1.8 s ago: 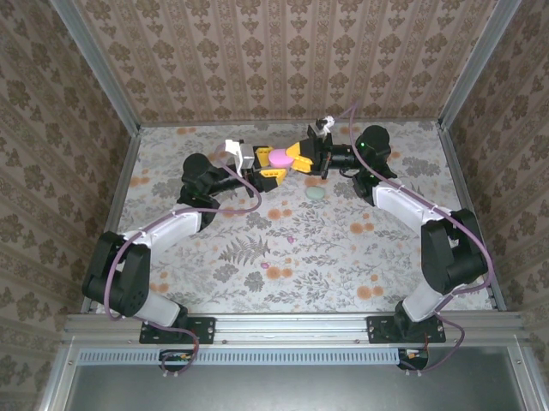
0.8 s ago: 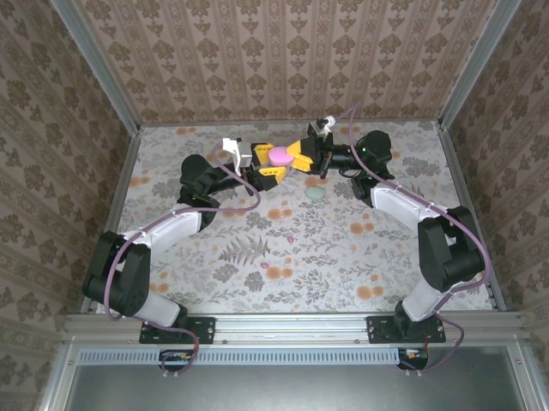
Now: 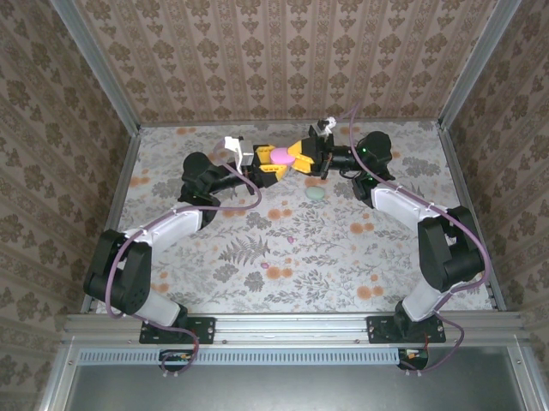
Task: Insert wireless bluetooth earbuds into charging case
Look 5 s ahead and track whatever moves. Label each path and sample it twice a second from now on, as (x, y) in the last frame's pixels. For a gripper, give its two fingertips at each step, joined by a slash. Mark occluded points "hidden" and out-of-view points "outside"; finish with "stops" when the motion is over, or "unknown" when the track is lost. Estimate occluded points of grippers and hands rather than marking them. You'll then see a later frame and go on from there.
pink earbud charging case: (282, 157) (290, 166) (305, 186) (307, 189) (307, 188) (306, 187) (306, 187) (307, 188) (307, 184) (302, 176) (288, 167)
robot's left gripper: (284, 154)/(287, 165) (289, 164)/(292, 174) (304, 183)/(306, 193) (307, 188)/(309, 197) (307, 187)/(309, 197) (306, 186)/(308, 195) (306, 186)/(308, 195) (307, 188)/(308, 198) (307, 189)/(308, 198) (303, 179)/(306, 188) (288, 170)/(293, 179)
robot's right gripper: (288, 152)/(287, 159) (307, 157)/(312, 164) (316, 203)/(326, 191) (315, 198)/(325, 185) (311, 199)/(322, 187) (312, 197)/(322, 187) (312, 196)/(323, 187) (316, 186)/(327, 178) (317, 178)/(329, 171) (324, 174)/(336, 169) (334, 199)/(344, 200)

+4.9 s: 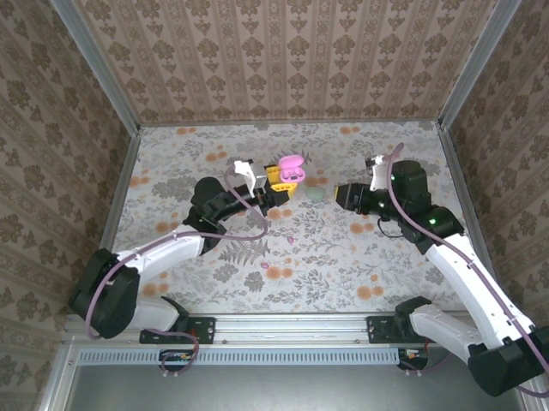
pink earbud charging case: (292, 169) (271, 162) (251, 155) (231, 153) (225, 154) (225, 155) (225, 155) (225, 155) (227, 156) (232, 153) (247, 149)
small pink earbud: (290, 239) (290, 239) (290, 239) (290, 239) (290, 239) (290, 239) (290, 239) (289, 238) (288, 236) (288, 218) (291, 189)
robot's left gripper: (291, 172)/(296, 181) (280, 167)/(286, 176) (254, 158)/(261, 165) (228, 157)/(236, 163) (224, 157)/(233, 163) (225, 158)/(233, 165) (225, 159)/(233, 165) (225, 159)/(233, 165) (225, 159)/(233, 165) (232, 158)/(240, 164) (247, 153)/(254, 159)
robot's right gripper: (335, 191)/(346, 191) (318, 223)/(327, 225) (295, 225)/(304, 226) (286, 230)/(295, 228) (285, 235)/(294, 233) (285, 238)/(294, 236) (285, 239)/(293, 236) (286, 240)/(293, 238) (287, 240)/(292, 238) (285, 208)/(288, 208) (290, 182)/(290, 184)

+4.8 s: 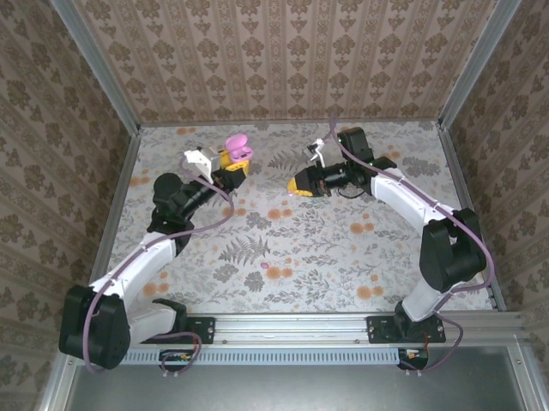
pink earbud charging case: (238, 148) (260, 151) (271, 156) (274, 158) (276, 158) (277, 158) (278, 158) (278, 158) (278, 158) (278, 157) (276, 154)
small pink earbud: (290, 193) (293, 182) (292, 173) (289, 169) (287, 166) (285, 165) (285, 166) (284, 166) (284, 167) (284, 165) (282, 161)
robot's left gripper: (239, 153)/(246, 159) (260, 155)/(266, 162) (272, 162)/(277, 170) (273, 163)/(277, 171) (276, 161)/(280, 170) stops
robot's right gripper: (287, 188)/(289, 190) (292, 175)/(292, 177) (291, 167)/(291, 169) (289, 155)/(290, 157) (285, 158)/(287, 159) (284, 158)/(286, 159) (283, 157)/(285, 158) (281, 159)/(285, 159) (281, 159)/(286, 158) stops

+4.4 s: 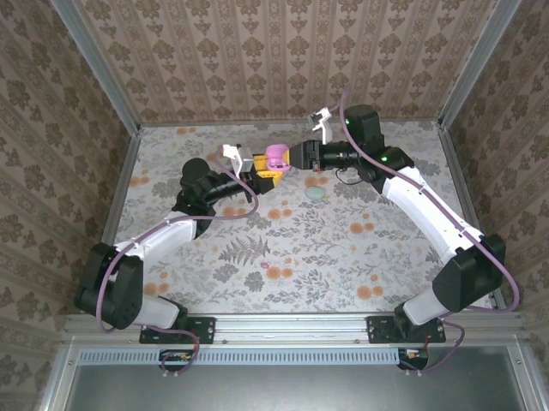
pink earbud charging case: (278, 158) (276, 155) (274, 152) (269, 148) (248, 148) (227, 146) (222, 146) stops
small pink earbud: (284, 165) (282, 162) (280, 158) (275, 153) (256, 152) (236, 149) (230, 149) stops
robot's left gripper: (278, 162)/(282, 170) (278, 161)/(281, 169) (276, 157)/(280, 166) (268, 152)/(273, 160) (247, 152)/(255, 160) (227, 150)/(236, 157) (220, 150)/(230, 156) stops
robot's right gripper: (282, 156)/(289, 156) (283, 157)/(290, 157) (286, 160)/(293, 160) (300, 172)/(307, 171) (290, 219)/(299, 220) (266, 250)/(275, 247) (258, 259)/(265, 255) (259, 264)/(266, 260) stops

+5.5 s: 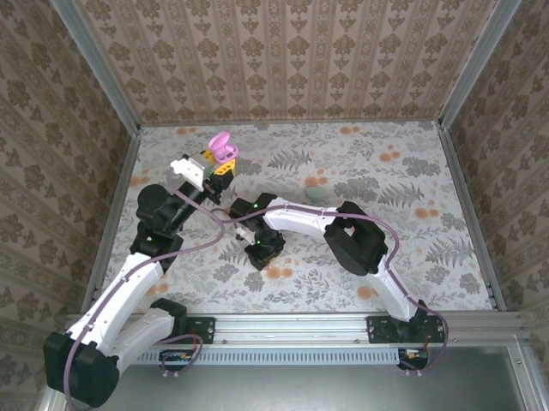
pink earbud charging case: (223, 147) (223, 147) (235, 150) (257, 149) (271, 150) (280, 151) (285, 152) stops
small pink earbud: (231, 150) (231, 150) (243, 154) (264, 154) hidden hidden hidden hidden hidden hidden hidden
small pink earbud: (264, 265) (264, 265) (287, 220) (303, 186) (303, 169) (291, 162) (283, 159) (282, 159) (281, 160) hidden hidden
robot's left gripper: (221, 151)/(231, 158) (221, 151)/(231, 157) (234, 154)/(243, 161) (258, 152)/(265, 158) (271, 155)/(278, 162) (283, 155)/(288, 163) stops
robot's right gripper: (260, 268)/(266, 263) (262, 266)/(266, 263) (282, 218)/(286, 218) (308, 173)/(310, 175) (305, 155)/(306, 156) (288, 154)/(289, 155) (282, 154)/(284, 155) (279, 152)/(282, 153) stops

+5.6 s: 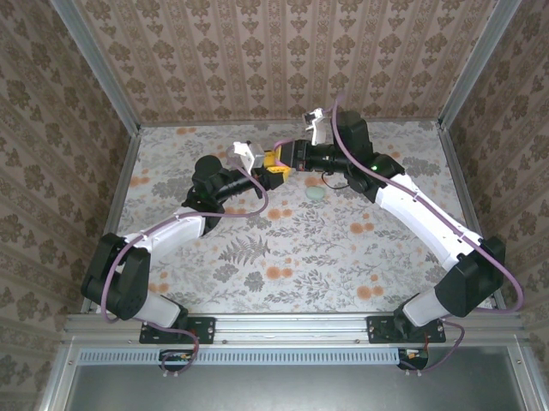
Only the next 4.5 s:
pink earbud charging case: (286, 153) (286, 153) (286, 153) (286, 152) (286, 152) (288, 152) (298, 161) (308, 170) stops
small pink earbud: hidden hidden hidden hidden hidden (282, 159) (292, 167) (301, 174) (305, 177) hidden
robot's left gripper: (285, 157)/(290, 165) (285, 157)/(290, 165) (285, 157)/(290, 165) (285, 157)/(290, 165) (285, 156)/(290, 164) (285, 156)/(290, 164) (288, 155)/(293, 164) (310, 172)/(312, 183) (309, 173)/(311, 184) (304, 166)/(307, 175)
robot's right gripper: (276, 152)/(279, 152) (277, 152)/(281, 153) (277, 152)/(282, 152) (276, 151)/(283, 152) (276, 150)/(283, 150) (279, 149)/(286, 149) (306, 140)/(314, 140) (324, 136)/(333, 141) (312, 154)/(321, 158) (315, 159)/(325, 164)

